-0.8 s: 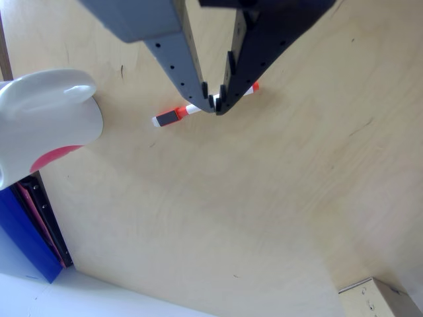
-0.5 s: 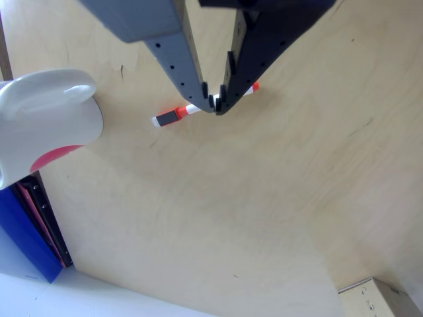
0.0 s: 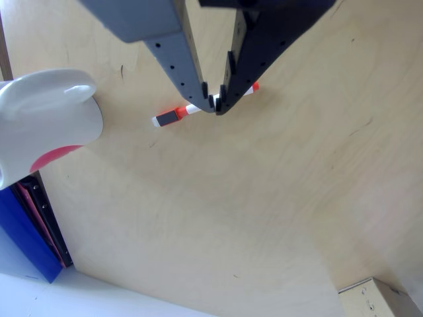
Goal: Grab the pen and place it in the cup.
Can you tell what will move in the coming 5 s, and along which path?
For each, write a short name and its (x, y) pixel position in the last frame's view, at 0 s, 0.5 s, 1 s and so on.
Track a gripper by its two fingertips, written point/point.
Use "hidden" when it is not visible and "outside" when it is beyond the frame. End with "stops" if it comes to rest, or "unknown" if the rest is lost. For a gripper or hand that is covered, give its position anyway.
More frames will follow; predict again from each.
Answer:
white marker pen with red cap: (205, 104) (205, 104) (204, 109) (207, 129) (213, 136) (206, 116) (201, 108) (202, 108) (208, 103) stops
grey and black gripper: (213, 112)/(219, 114) (213, 112)/(219, 114) (171, 114)/(219, 114) (152, 115)/(219, 114) (151, 115)/(219, 114) (151, 116)/(219, 114) (171, 116)/(219, 114) (183, 116)/(219, 114) (197, 115)/(219, 114) stops

